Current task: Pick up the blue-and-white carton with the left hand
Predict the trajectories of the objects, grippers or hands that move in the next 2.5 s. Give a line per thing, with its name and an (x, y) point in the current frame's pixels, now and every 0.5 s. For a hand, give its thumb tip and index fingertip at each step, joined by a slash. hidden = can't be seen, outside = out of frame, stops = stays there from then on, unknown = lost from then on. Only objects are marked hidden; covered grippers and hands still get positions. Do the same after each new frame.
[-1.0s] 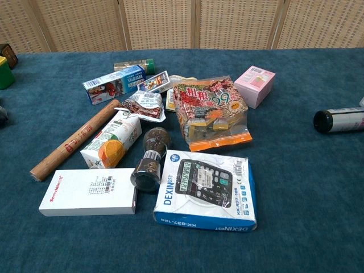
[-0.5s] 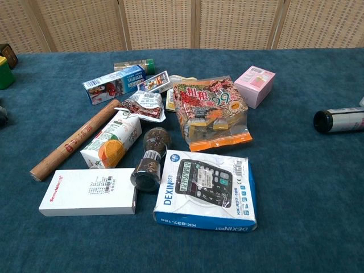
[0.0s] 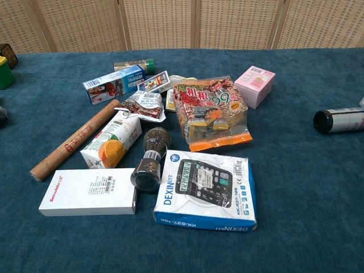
blue-and-white carton: (114, 85) (114, 85) (114, 85) (115, 85) (117, 84) (88, 24)
left robot hand: outside (53, 79)/(62, 41) (95, 88)/(96, 56) (118, 94)/(116, 67) (120, 86)/(117, 69) (89, 27)/(88, 7)

